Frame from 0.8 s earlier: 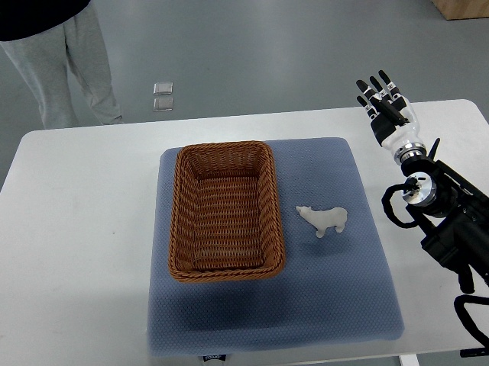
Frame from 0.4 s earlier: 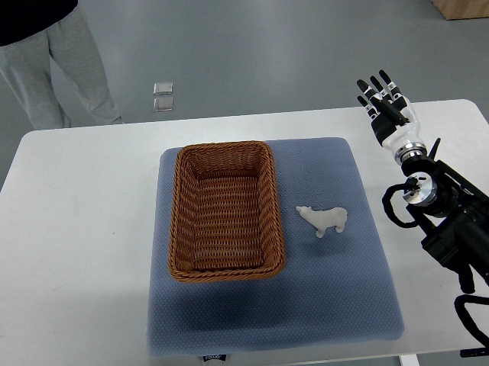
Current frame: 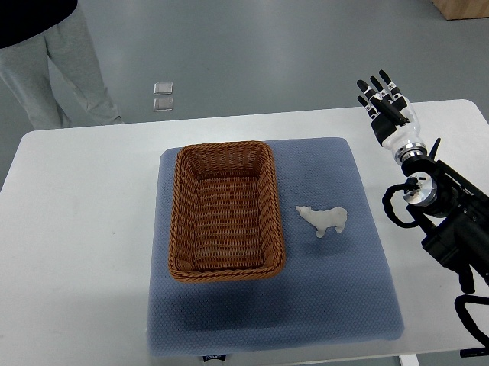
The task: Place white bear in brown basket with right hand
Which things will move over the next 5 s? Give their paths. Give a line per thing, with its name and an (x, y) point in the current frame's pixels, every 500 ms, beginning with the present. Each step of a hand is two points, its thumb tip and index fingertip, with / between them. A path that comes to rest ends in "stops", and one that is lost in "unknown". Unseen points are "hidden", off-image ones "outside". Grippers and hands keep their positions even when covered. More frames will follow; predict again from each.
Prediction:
white and black robot hand: (372, 99)/(381, 72) (372, 101)/(381, 73) (383, 95)/(393, 67) (377, 89)/(384, 54) (333, 123)/(335, 74) (334, 162)/(315, 111) (352, 196)/(311, 152) (351, 214)/(306, 175) (344, 222)/(302, 186) (337, 230)/(298, 196) (331, 233)/(302, 205)

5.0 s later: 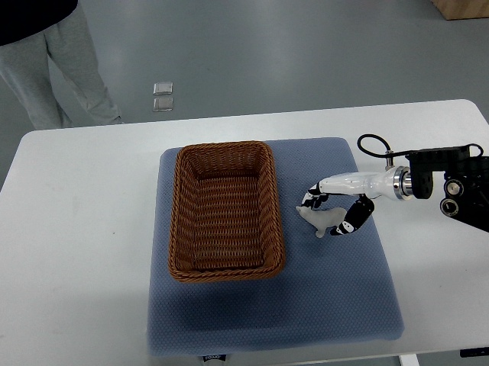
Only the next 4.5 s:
white toy bear: (323, 220) (321, 204) (319, 188) (283, 160) (237, 186) (227, 205) (224, 217) (223, 222) stops
white and black robot hand: (331, 233)/(303, 205) (328, 215)/(303, 191) (325, 198)/(304, 176) (290, 168)/(270, 148) (244, 195)/(222, 174) (235, 214)/(213, 194) (234, 223)/(211, 206) (239, 224)/(206, 202) (254, 191)/(225, 156) (281, 118)/(282, 79)

